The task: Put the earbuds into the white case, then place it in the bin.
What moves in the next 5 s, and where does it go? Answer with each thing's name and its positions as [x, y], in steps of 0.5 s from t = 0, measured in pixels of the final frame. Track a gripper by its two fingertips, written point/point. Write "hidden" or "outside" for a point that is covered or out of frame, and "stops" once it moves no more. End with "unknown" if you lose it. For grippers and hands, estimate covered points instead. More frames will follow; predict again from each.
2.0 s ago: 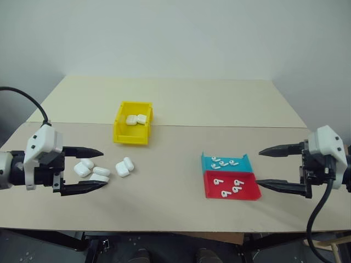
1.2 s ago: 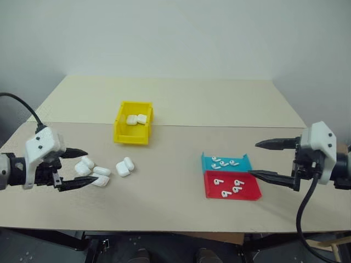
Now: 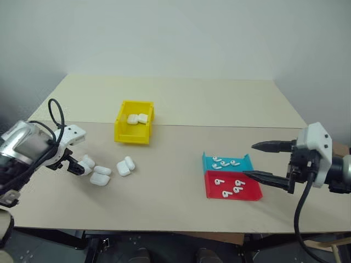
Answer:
white earbud case: [84, 167] [84, 167] [89, 165] [89, 164] [87, 164] [81, 159] [83, 138] [128, 118] [168, 124] [175, 141] [183, 157]
left gripper: [77, 156]/[84, 172] [80, 158]/[88, 176] [84, 158]/[93, 176] [84, 157]/[94, 175] [83, 158]/[92, 174] [77, 154]/[87, 169] [80, 135]/[93, 148] [125, 116]/[140, 128] [167, 121]/[180, 137] [175, 135]/[186, 155] [184, 149]/[191, 174]
right gripper: [251, 146]/[242, 172] [253, 147]/[243, 172] [254, 146]/[245, 172] [256, 147]/[245, 172] [256, 146]/[245, 172] [257, 146]/[246, 172] [256, 142]/[244, 166] [249, 139]/[235, 161] [243, 148]/[230, 169] [236, 163]/[228, 181] [230, 179]/[225, 193]

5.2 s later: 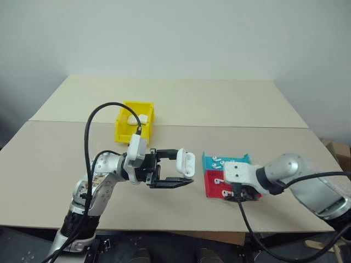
white earbud case: [185, 163] [184, 163] [183, 164] [186, 158] [193, 152] [195, 150] [195, 151] [195, 150] [190, 149] [183, 148] [181, 148]
white earbud: [226, 193] [226, 193] [225, 194] [225, 159] [211, 133] [201, 134] [201, 138] [200, 142] [194, 144] [188, 143] [185, 143]
left gripper: [187, 155]/[194, 181] [186, 155]/[193, 181] [184, 155]/[191, 181] [187, 150]/[195, 175] [194, 145]/[203, 169] [197, 144]/[205, 168] [196, 144]/[205, 169] [196, 143]/[204, 168] [191, 143]/[199, 167] [184, 141]/[192, 165] [182, 141]/[190, 165]
right gripper: [227, 185]/[224, 198] [226, 188]/[223, 199] [225, 191]/[223, 199] [224, 156]/[220, 163] [210, 130]/[204, 137] [201, 131]/[194, 138] [201, 134]/[195, 141] [204, 131]/[193, 148] [228, 135]/[217, 155] [230, 144]/[228, 158] [228, 150]/[229, 160]

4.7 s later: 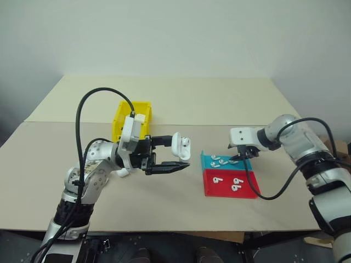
white earbud case: [181, 147] [181, 149] [181, 150] [185, 148] [190, 145] [196, 142] [195, 142] [195, 141] [207, 144] [208, 141] [206, 136]
white earbud: [185, 142] [185, 143] [185, 145] [189, 142] [194, 139] [200, 136] [200, 136] [199, 136] [209, 139] hidden hidden
white earbud: [234, 163] [233, 162] [231, 161] [222, 156] [211, 149] [199, 143] [200, 145] [199, 145] [210, 148] hidden hidden
left gripper: [182, 140]/[190, 164] [182, 142]/[190, 166] [182, 143]/[190, 167] [186, 141]/[194, 165] [192, 138]/[199, 162] [197, 136]/[205, 159] [196, 136]/[204, 159] [195, 135]/[203, 158] [207, 139]/[214, 160] [207, 135]/[215, 155] [205, 129]/[212, 149]
right gripper: [228, 147]/[229, 159] [229, 152]/[230, 161] [230, 156]/[230, 163] [221, 150]/[220, 156] [210, 142]/[207, 149] [200, 134]/[195, 141] [199, 139]/[195, 148] [207, 136]/[197, 156] [209, 122]/[205, 130] [211, 123]/[209, 127] [214, 128]/[212, 131]

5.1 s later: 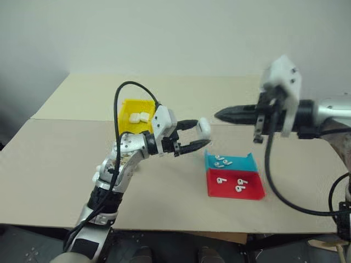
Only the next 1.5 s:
white earbud case: [203, 129] [150, 97] [142, 113] [140, 130]
left gripper: [201, 122]/[211, 140] [145, 97]/[160, 101] [134, 109]/[149, 110] [124, 107]/[146, 104]
right gripper: [216, 113]/[214, 116] [219, 120]/[217, 122] [214, 121]/[211, 122] [219, 121]/[217, 122]

